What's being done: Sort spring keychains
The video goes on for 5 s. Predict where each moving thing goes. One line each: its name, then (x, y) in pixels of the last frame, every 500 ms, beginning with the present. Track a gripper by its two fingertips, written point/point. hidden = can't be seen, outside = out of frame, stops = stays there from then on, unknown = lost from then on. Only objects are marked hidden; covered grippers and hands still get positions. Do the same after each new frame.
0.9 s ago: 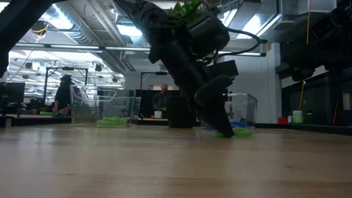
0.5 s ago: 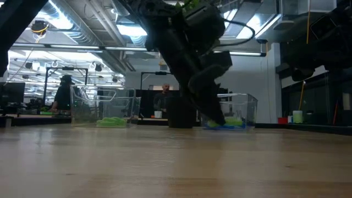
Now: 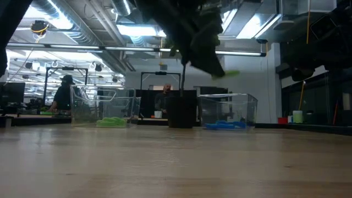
green spring keychain: (225, 74) (211, 16) hidden hidden (145, 16) (123, 38) (120, 39) (110, 48) (111, 72) (104, 88) (102, 96)
robot's left gripper: (222, 76)/(223, 76) (208, 18)/(209, 16) outside outside (142, 17)/(142, 16) (117, 37)/(118, 37) (112, 37)/(113, 38) (108, 46)/(110, 45) (111, 74)/(113, 74) (105, 91)/(107, 90) (102, 91)/(110, 89)

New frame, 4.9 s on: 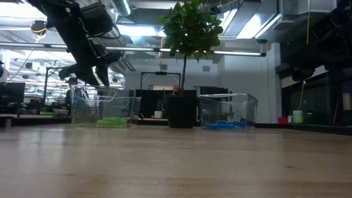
green spring keychain: (103, 90) (98, 122) stops
robot's left gripper: (103, 91)/(109, 89) (103, 92)/(111, 89) (136, 55)/(140, 49) (130, 15)/(128, 5) (110, 24)/(106, 14) (94, 24)/(86, 12) (94, 53)/(89, 45) (94, 57)/(89, 48) stops

